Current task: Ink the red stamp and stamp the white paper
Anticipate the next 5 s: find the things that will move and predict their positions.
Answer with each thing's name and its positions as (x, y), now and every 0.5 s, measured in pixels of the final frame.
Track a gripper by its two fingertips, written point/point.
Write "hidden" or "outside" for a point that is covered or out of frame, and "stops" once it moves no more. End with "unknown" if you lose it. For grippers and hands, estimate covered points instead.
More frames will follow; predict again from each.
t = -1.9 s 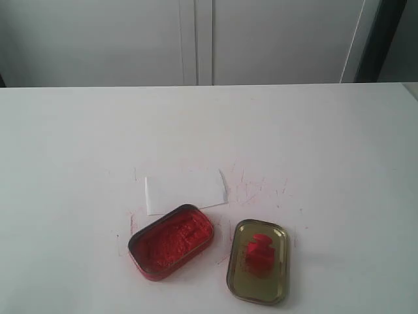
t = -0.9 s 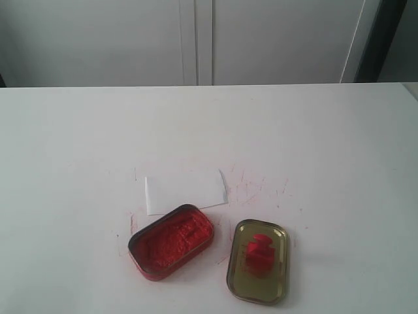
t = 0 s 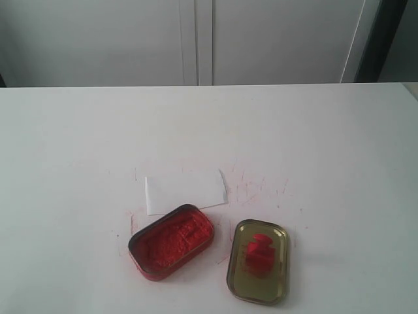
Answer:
robot's right gripper: outside outside outside outside (395, 210)/(395, 210) (349, 213)/(349, 213) (282, 218)/(282, 218) (255, 240)/(258, 233) (254, 249)/(260, 234) (254, 258)/(259, 243) (255, 255)/(258, 248)

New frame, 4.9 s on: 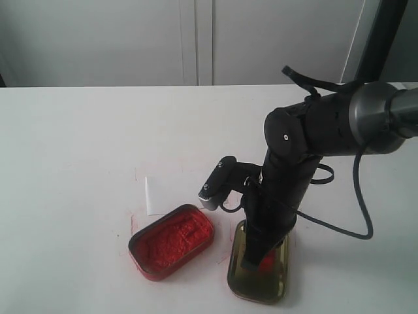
red stamp: (261, 251) (259, 233) (222, 216) (186, 217) (172, 225) (171, 230) (172, 235) (171, 235) (173, 235) (176, 231) (179, 227)
red ink tin: (171, 242) (171, 242) (171, 242) (171, 242) (171, 242) (171, 242) (171, 242) (171, 242) (173, 243) (176, 238) (178, 234)
robot's right gripper: (256, 255)/(258, 248) (250, 236)/(253, 229) (219, 211)/(223, 204) (176, 219)/(180, 212) (170, 228)/(174, 222) (167, 223)/(172, 217) (173, 243)/(177, 237) (175, 247)/(179, 241) (174, 238)/(179, 232) (177, 229)/(182, 223) (175, 226)/(180, 220)

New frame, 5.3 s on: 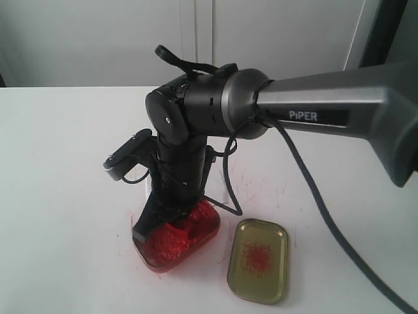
red stamp: (178, 228) (180, 232) (180, 231) (179, 229) (177, 228) (176, 223) (178, 204) (180, 185) (186, 175) (184, 180) (183, 186)
red ink tin: (176, 234) (179, 239) (180, 240) (179, 241) stops
robot's right gripper: (175, 227)/(180, 221) (177, 231)/(182, 225) (178, 231)/(183, 225) (174, 227)/(179, 221) (174, 229)/(179, 223) (173, 224)/(178, 218) (177, 178)/(182, 173) (170, 176)/(175, 171) (182, 175)/(187, 171) (178, 180)/(183, 176) (178, 192)/(183, 188)

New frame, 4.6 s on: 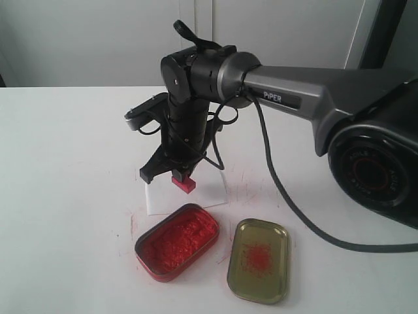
red stamp: (184, 181) (183, 187) (183, 188) (183, 188) (184, 186) (186, 183) (190, 173) (194, 162) (211, 156) (231, 151) (229, 165)
robot's right gripper: (178, 182)/(183, 178) (178, 195)/(183, 191) (181, 203)/(186, 199) (181, 204)/(186, 200) (178, 194)/(183, 191) (180, 188)/(185, 184) (179, 180)/(184, 176) (182, 167)/(188, 164) (212, 131)/(217, 131) (223, 149)/(228, 150) (220, 163)/(225, 165)

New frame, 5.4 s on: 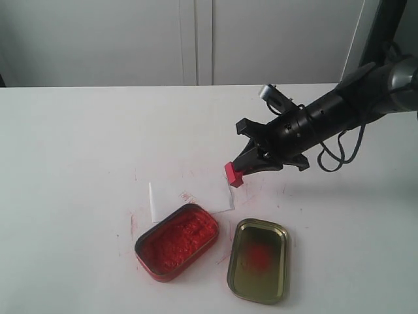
red stamp: (239, 172) (247, 177) (251, 181) (256, 182) (260, 184) stops
robot's right gripper: (228, 170)/(233, 173) (235, 172)/(240, 175) (237, 176)/(245, 180) (247, 168)/(261, 174) (280, 163)/(281, 163) (327, 189)/(327, 189) (372, 189)/(372, 189) (399, 188)/(399, 188) outside outside outside

